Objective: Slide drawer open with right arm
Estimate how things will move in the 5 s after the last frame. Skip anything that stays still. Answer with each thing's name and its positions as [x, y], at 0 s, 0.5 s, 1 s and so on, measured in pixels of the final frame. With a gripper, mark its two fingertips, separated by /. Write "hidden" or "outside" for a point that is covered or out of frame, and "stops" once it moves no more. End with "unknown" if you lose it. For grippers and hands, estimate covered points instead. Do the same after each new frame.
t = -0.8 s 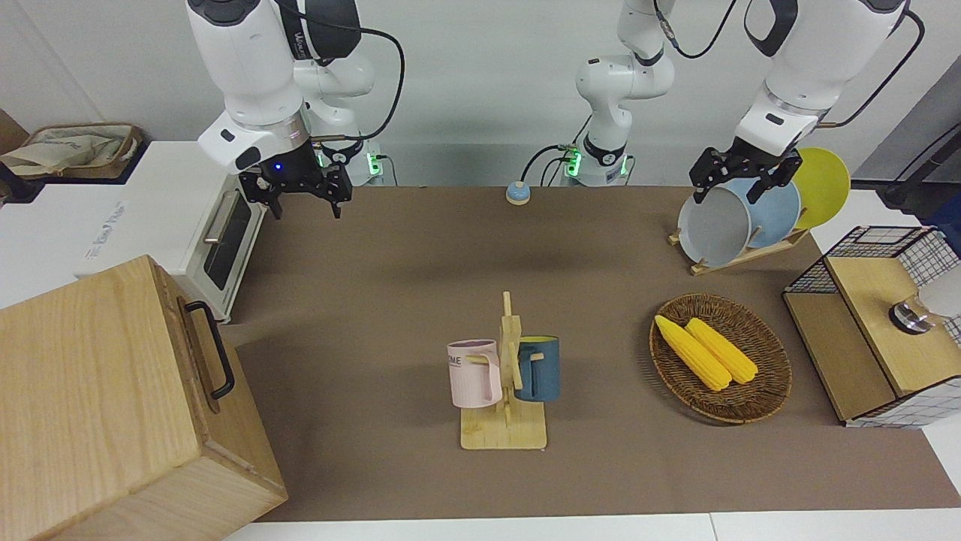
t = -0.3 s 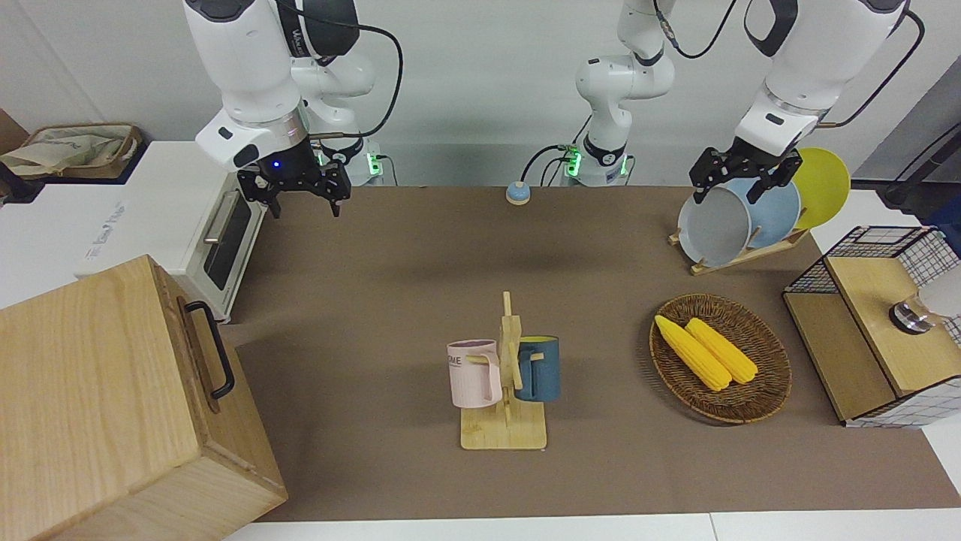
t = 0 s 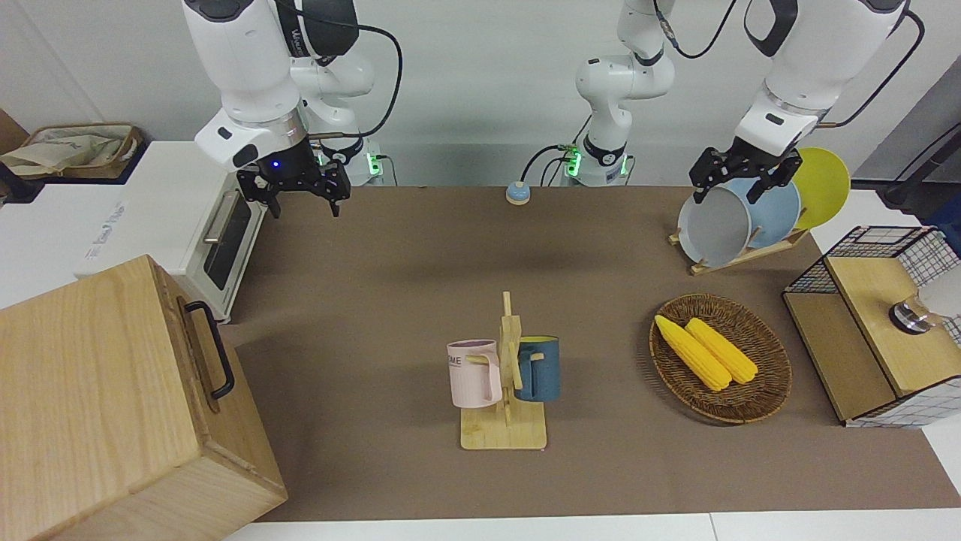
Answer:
wooden drawer with black handle: [117, 404] [117, 404] [117, 404] [117, 404] [117, 404] [117, 404] [117, 404] [117, 404] [117, 404] [148, 390] [193, 369]
left gripper: [276, 218]/[336, 216] [253, 219]/[315, 220] [230, 232]/[294, 238] [228, 243]/[285, 260] [222, 269]/[271, 291] [215, 299]/[254, 324] [202, 327]/[234, 355] [195, 342]/[216, 359] [204, 348]/[214, 357] [239, 334]/[245, 342] [287, 313]/[294, 320]

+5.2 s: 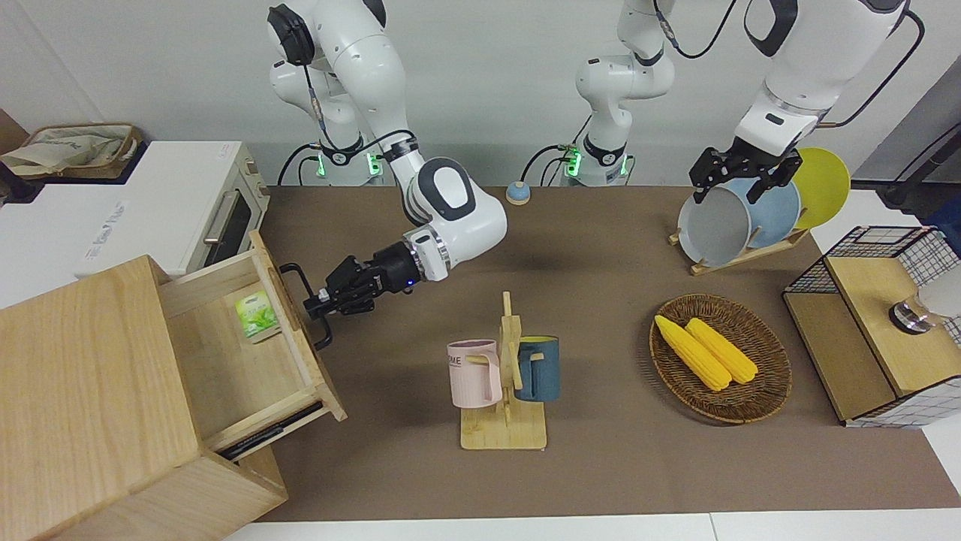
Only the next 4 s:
wooden drawer with black handle: [210, 361] [267, 335] stops
left gripper: [305, 305]/[312, 313] [364, 281]/[369, 289] [368, 280]/[372, 287] [378, 268]/[390, 281] [389, 255]/[411, 274] [392, 238]/[426, 260] [356, 212]/[409, 225] [309, 210]/[369, 215] [281, 215]/[342, 216]

